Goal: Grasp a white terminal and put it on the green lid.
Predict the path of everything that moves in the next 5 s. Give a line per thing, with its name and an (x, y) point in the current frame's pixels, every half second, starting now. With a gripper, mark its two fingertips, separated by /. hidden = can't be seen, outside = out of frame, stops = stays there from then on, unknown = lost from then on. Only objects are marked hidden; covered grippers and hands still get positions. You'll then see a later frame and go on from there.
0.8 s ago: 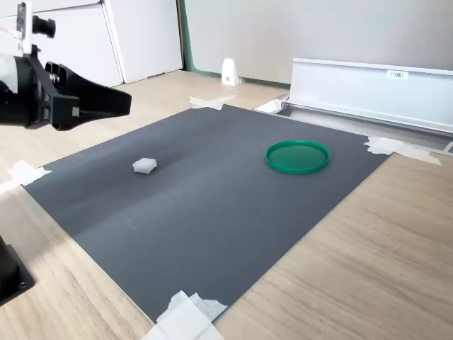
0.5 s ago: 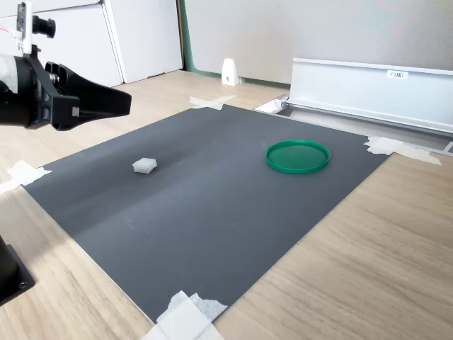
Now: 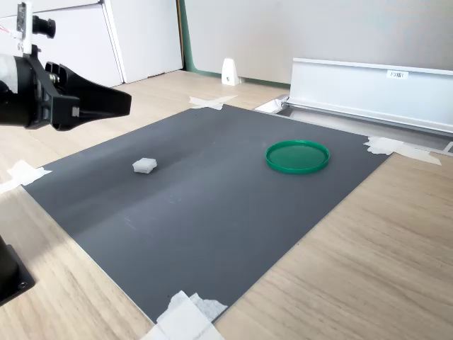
white terminal block: (144, 165) (144, 165) (144, 165) (144, 165) (144, 165) (144, 165) (144, 165) (144, 165) (144, 165) (146, 158) (178, 102)
gripper: (124, 104)/(124, 104) (143, 73)/(143, 73) (126, 74)/(126, 74) (121, 90)/(128, 90) (106, 107)/(147, 105) (117, 78)/(154, 81) (120, 131)/(156, 136) (126, 151)/(161, 156) (129, 160)/(163, 165) (139, 165)/(159, 167) (156, 98)/(177, 96)

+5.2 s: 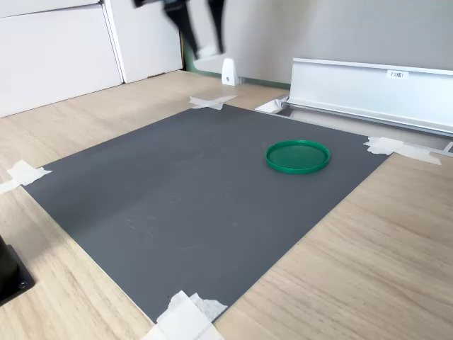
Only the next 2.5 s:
white terminal block: (208, 52) (293, 112) (296, 144) (291, 149) stops
gripper: (198, 54)/(221, 49) (279, 110)/(305, 107) (284, 143)/(308, 142) (275, 139)/(316, 138) (278, 25)/(310, 16) outside

